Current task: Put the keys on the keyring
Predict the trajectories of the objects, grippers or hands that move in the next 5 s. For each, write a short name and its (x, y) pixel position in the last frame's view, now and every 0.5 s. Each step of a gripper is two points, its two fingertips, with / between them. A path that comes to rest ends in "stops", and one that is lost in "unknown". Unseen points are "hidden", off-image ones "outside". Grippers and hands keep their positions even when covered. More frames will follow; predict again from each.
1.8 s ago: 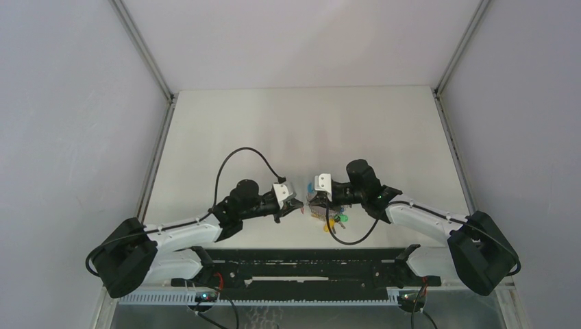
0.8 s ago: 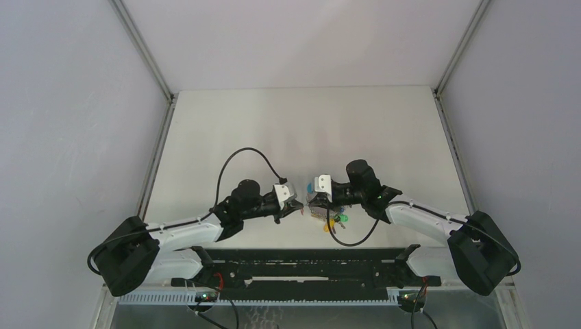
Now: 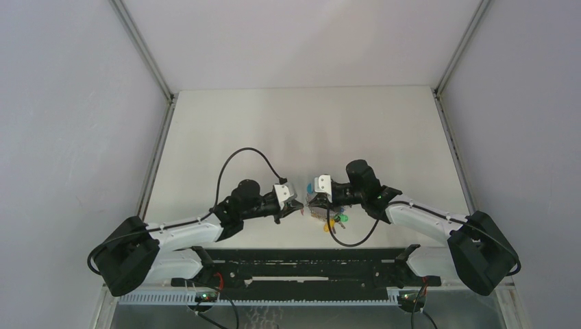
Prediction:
robot's left gripper: (304, 206)/(304, 206) (304, 207)/(304, 207) (308, 205)/(308, 205) (308, 204)/(308, 204) (306, 202)/(306, 202) (306, 202)/(306, 202) (306, 200)/(307, 202) (304, 194)/(309, 208) (307, 194)/(310, 204) (308, 198)/(309, 202) (309, 199)/(309, 202)

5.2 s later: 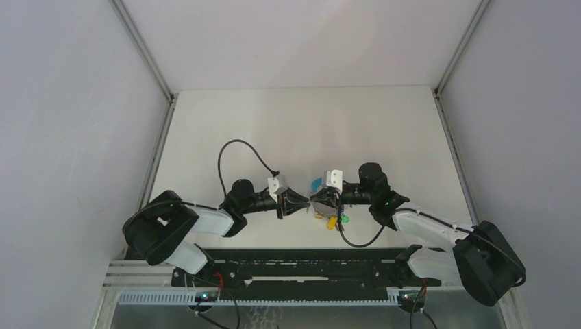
blue-handled keyring with tagged keys: (325, 201) (325, 201) (324, 201) (318, 200) (307, 196) (303, 197) (301, 198) (301, 198) stops
key with red tag: (308, 207) (310, 208) (307, 209) (300, 204) (289, 199) (283, 199) (281, 199) (281, 199) (281, 199) (282, 197) (283, 194)
robot's left gripper: (309, 200)/(310, 203) (310, 200)/(311, 203) (312, 201)/(312, 201) (302, 196)/(302, 196) (291, 191)/(291, 191) (286, 193)/(286, 193) (286, 193)/(286, 193) (286, 193)/(286, 193) (287, 194)/(287, 194) (288, 192)/(289, 193) (271, 179)/(279, 187)
robot's right gripper: (310, 198)/(310, 197) (310, 199)/(310, 198) (309, 199)/(309, 198) (313, 202)/(313, 198) (308, 198)/(308, 188) (296, 193)/(296, 186) (290, 193)/(289, 187) (287, 192)/(287, 189) stops

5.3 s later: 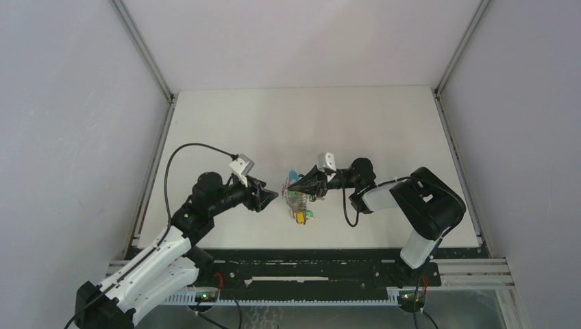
robot's left gripper: (266, 184)/(277, 193) (272, 180)/(285, 190) (276, 181)/(286, 189) (283, 185)/(283, 185) (287, 192)/(287, 192) (278, 187)/(283, 192) (283, 184)/(286, 190) (289, 191)/(291, 196) stops

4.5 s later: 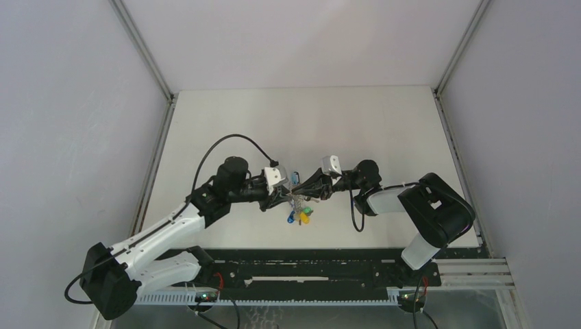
blue-handled keyring with tagged keys: (297, 196) (296, 197) (290, 198) (280, 196) (273, 193) stops
key with red tag: (291, 193) (292, 193) (277, 188) (275, 188) (273, 187) (272, 185) (272, 185) (273, 184) stops
robot's left gripper: (290, 192)/(291, 197) (292, 194)/(292, 194) (280, 180)/(280, 180) (273, 179)/(273, 179) (270, 172)/(270, 172) stops
robot's right gripper: (291, 190)/(291, 190) (291, 190)/(291, 190) (293, 183)/(294, 176) (282, 196)/(285, 184) (277, 191)/(282, 180) (273, 190)/(278, 179) (273, 190)/(277, 181) (279, 198)/(284, 189) (276, 191)/(279, 184) (274, 187)/(278, 181) (272, 184)/(276, 177)

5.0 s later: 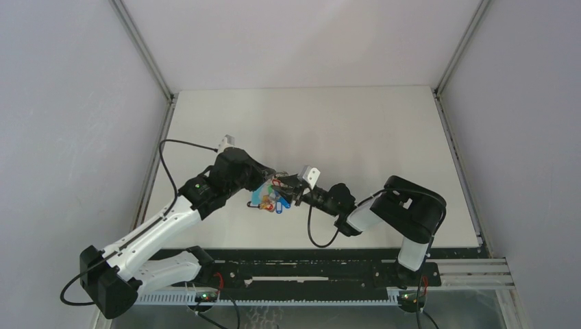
blue-handled keyring with tagged keys: (270, 191) (270, 193) (275, 195) (293, 195) (302, 200) stops
key with red tag: (275, 181) (275, 180) (288, 180) (297, 173) (304, 177) stops
robot's left gripper: (273, 170)/(273, 170) (272, 172)/(272, 172) (264, 173)/(268, 169) (265, 164)/(276, 168) (282, 175)/(290, 183) (292, 175)/(298, 185) (299, 181)/(304, 190) (301, 182)/(303, 187) (304, 182)/(305, 186) (305, 183)/(305, 183) (303, 179)/(303, 179)
robot's right gripper: (272, 183)/(275, 177) (273, 181)/(274, 180) (287, 180)/(288, 179) (298, 173)/(298, 172) (305, 178)/(305, 178) (307, 178)/(307, 178) (307, 182)/(307, 181) (306, 184)/(306, 184) (305, 185)/(305, 185) (308, 186)/(308, 185) (314, 184)/(314, 183)

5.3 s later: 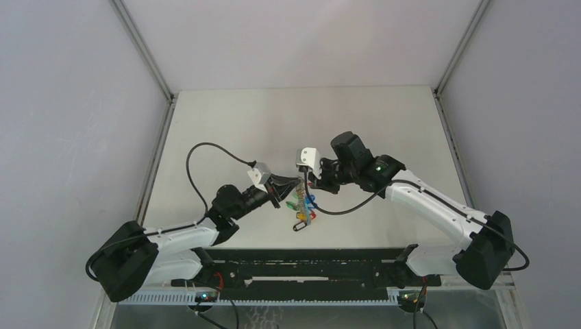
robot's left gripper: (299, 178)/(299, 178) (296, 175)/(296, 175) (295, 175)/(297, 178) (297, 180)/(303, 190) (301, 179)/(305, 187) (304, 183)/(304, 183) (299, 178)/(299, 178) (297, 177)/(297, 177) (294, 174)/(294, 174) (284, 168)/(290, 172) (270, 168)/(284, 174)
robot's right gripper: (312, 185)/(312, 185) (309, 182)/(310, 182) (309, 182)/(309, 181) (308, 183)/(308, 183) (307, 185)/(307, 184) (309, 184)/(309, 184) (312, 185)/(312, 185) (310, 185)/(310, 184) (304, 186)/(304, 186) (311, 180)/(311, 179) (325, 173)/(326, 172)

